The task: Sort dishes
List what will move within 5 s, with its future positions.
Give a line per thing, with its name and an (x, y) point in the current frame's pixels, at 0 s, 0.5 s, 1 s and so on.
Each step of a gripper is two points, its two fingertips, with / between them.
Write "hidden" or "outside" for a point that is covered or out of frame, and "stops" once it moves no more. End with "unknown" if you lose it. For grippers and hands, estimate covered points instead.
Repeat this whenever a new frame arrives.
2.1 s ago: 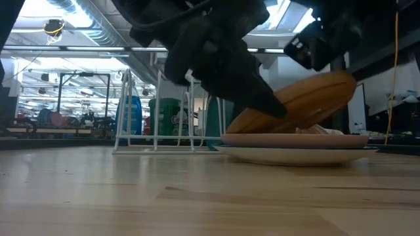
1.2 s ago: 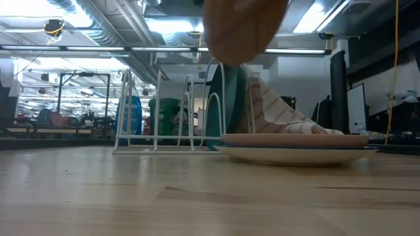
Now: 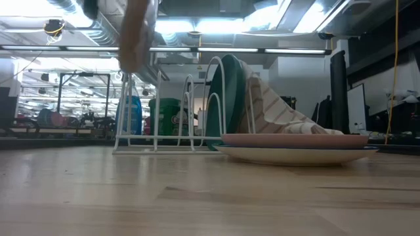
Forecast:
orange wooden plate: (140, 28) (142, 73) (139, 85) (136, 97) (135, 100) (136, 100) (135, 106) (134, 113) (135, 106) (137, 98) (139, 106)
robot's left gripper: outside (161, 37)/(161, 37) (157, 61)/(159, 59) (155, 64)/(161, 57) (154, 67)/(160, 61) (150, 64)/(156, 61) (150, 76)/(154, 73) (145, 82)/(149, 80) (142, 77)/(145, 74) (144, 66)/(147, 61) (144, 72)/(147, 70)
robot's right gripper: outside outside outside outside outside outside outside outside outside outside/(313, 3) (340, 39)/(331, 43)

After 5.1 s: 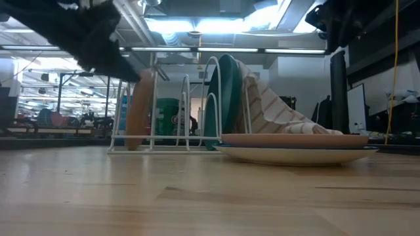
pink plate: (295, 141) (295, 141) (295, 141) (295, 141) (295, 141) (295, 141) (295, 141) (295, 141) (293, 140) (287, 135) (275, 116)
robot's left gripper: (138, 80)/(141, 79) (131, 80)/(134, 77) (178, 41)/(178, 34) (225, 101)/(220, 105) (230, 123)/(222, 129) (228, 126)/(219, 133) (228, 128)/(219, 134) (228, 133)/(219, 141) (231, 137)/(220, 146) (224, 143)/(223, 143) (232, 131)/(231, 131)
robot's right gripper: (342, 43)/(333, 48) (343, 50)/(334, 54) (316, 51)/(308, 56) (339, 79)/(332, 84) (332, 74)/(326, 80) (332, 75)/(326, 80) (332, 74)/(325, 80) (329, 72)/(322, 78) stops

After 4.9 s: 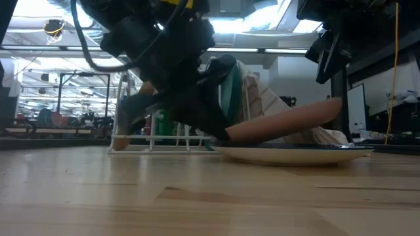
orange wooden plate: (134, 113) (134, 113) (134, 113) (134, 113) (134, 113) (135, 113) (139, 113) (143, 113) stops
pink plate: (278, 123) (263, 90) (246, 31) (207, 9) (184, 42) (174, 76) (174, 92) (175, 109) (175, 113) stops
white wire dish rack: (182, 113) (182, 113) (182, 113) (182, 113) (182, 113) (183, 113) (186, 113) (190, 113) stops
robot's left gripper: (227, 138)/(227, 138) (242, 88)/(242, 88) outside outside (191, 9)/(191, 9) (187, 46)/(187, 46) (183, 82)/(184, 82) (178, 87)/(182, 86) (177, 86)/(181, 82) (216, 76)/(214, 76) (217, 141)/(208, 151)
robot's right gripper: (327, 73)/(321, 78) (316, 47)/(311, 52) (311, 7)/(309, 11) outside/(316, 1) (314, 2)/(312, 6) (311, 8)/(309, 12) (309, 18)/(306, 21) (307, 26)/(304, 29) (315, 30)/(311, 33) (346, 96)/(346, 98) (349, 130)/(352, 133)

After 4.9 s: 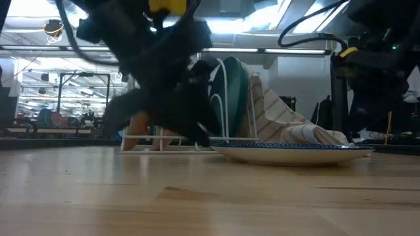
white plate with blue pattern: (292, 153) (288, 150) (279, 141) (273, 123) (271, 98) (249, 73) (221, 48) (193, 22) (180, 34) (180, 52) (182, 60)
robot's left gripper: (219, 132)/(210, 142) (223, 140)/(215, 150) (224, 140)/(216, 150) (237, 127)/(230, 138) (236, 123)/(234, 126) (232, 70)/(232, 70) (213, 23)/(214, 20) (188, 7)/(190, 3) (177, 21)/(179, 18) (179, 40)/(180, 37) (179, 47)/(181, 45)
robot's right gripper: (351, 127)/(354, 130) (347, 146)/(352, 148) (341, 161)/(345, 164) (337, 157)/(340, 161) (337, 149)/(339, 153) (325, 97)/(325, 103) (321, 63)/(319, 70) (321, 63)/(319, 69) (320, 63)/(318, 69) (320, 63)/(318, 69) (313, 66)/(313, 70)

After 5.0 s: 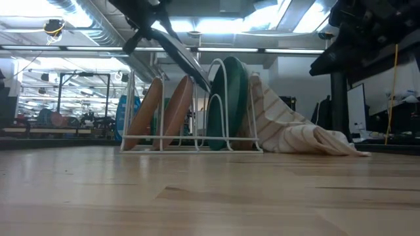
white plate with blue pattern: (182, 60) (184, 65) (187, 71) (190, 77) (195, 91) (200, 105) (202, 111) stops
robot's left gripper: (179, 47)/(181, 45) (183, 53)/(184, 51) (185, 63)/(188, 60) (186, 65)/(189, 62) (186, 65)/(189, 62) (185, 66)/(188, 63) (190, 75)/(190, 75) (191, 73)/(191, 73) (182, 65)/(182, 65) (173, 75)/(173, 75) (179, 81)/(179, 81)
robot's right gripper: (313, 66)/(313, 70) (281, 70)/(283, 75) (246, 77)/(249, 82) (209, 89)/(214, 93) (197, 87)/(203, 90) (200, 88)/(206, 91) (200, 92)/(206, 95) (200, 93)/(206, 96) (200, 92)/(206, 95) (198, 89)/(204, 92) (195, 75)/(200, 79)

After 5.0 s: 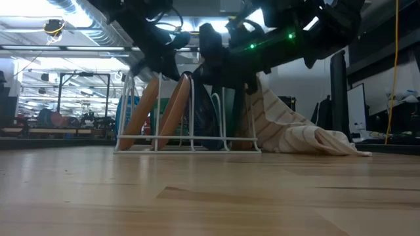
robot's left gripper: (179, 81)/(179, 81) (190, 78)/(190, 78) (196, 75)/(196, 75) (203, 82)/(203, 82) (198, 60)/(199, 60) (149, 9)/(149, 9) (128, 29)/(128, 29) (123, 37)/(123, 37) (114, 37)/(114, 37) (114, 63)/(114, 62) (113, 73)/(113, 73)
robot's right gripper: (195, 75)/(200, 79) (193, 67)/(199, 71) (193, 66)/(199, 70) (192, 65)/(197, 69) (197, 50)/(201, 54) outside/(259, 5) (315, 17)/(316, 24) (336, 46)/(337, 53) (353, 42)/(353, 48) (355, 59)/(356, 66) (356, 61)/(356, 66)

